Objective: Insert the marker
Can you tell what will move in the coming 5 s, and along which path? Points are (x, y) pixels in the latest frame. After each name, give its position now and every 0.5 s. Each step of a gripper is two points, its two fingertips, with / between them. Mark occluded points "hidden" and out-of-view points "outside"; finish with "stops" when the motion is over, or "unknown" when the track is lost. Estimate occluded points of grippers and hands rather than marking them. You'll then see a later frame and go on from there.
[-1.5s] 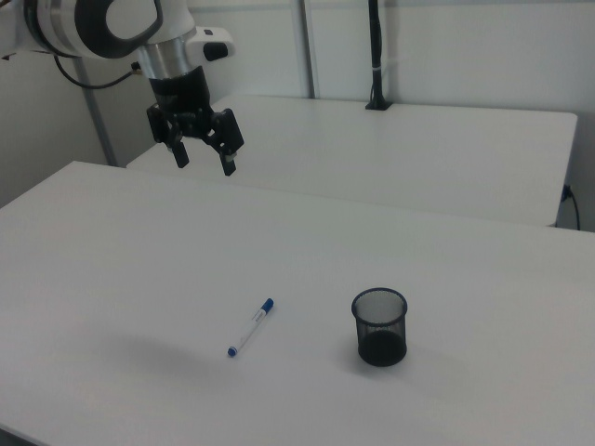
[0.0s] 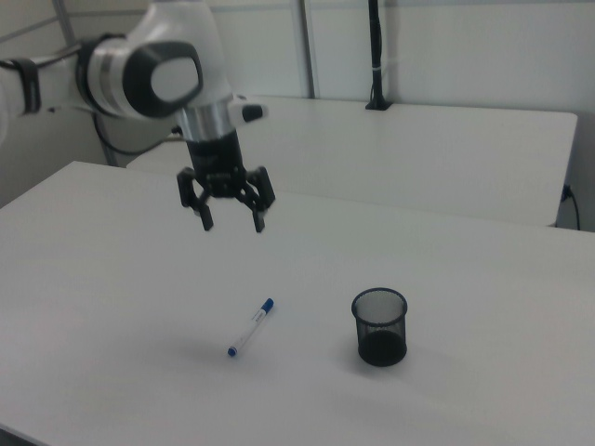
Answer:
white marker with blue cap: (251, 327) (251, 327) (251, 327) (247, 326) (259, 299) (306, 257) (375, 243) (391, 269) (390, 296) (382, 317) (382, 317)
gripper: (260, 230)/(213, 229) (283, 283)/(242, 278) (296, 307)/(259, 299) (275, 310)/(261, 305) (272, 300)/(266, 298) (329, 218)/(322, 216) (402, 209)/(394, 206) (418, 235)/(411, 232) (410, 271)/(403, 268) (414, 270)/(391, 258) (395, 217)/(357, 198)

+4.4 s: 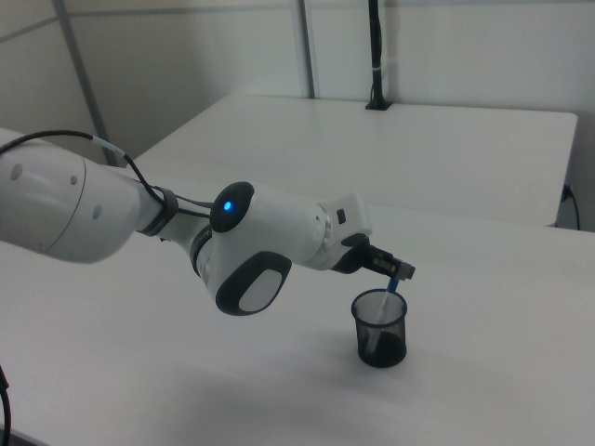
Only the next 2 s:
gripper: (412, 272)/(395, 264) (404, 235)/(367, 216) (351, 176)/(311, 155) (264, 166)/(229, 141) (239, 174)/(202, 164)

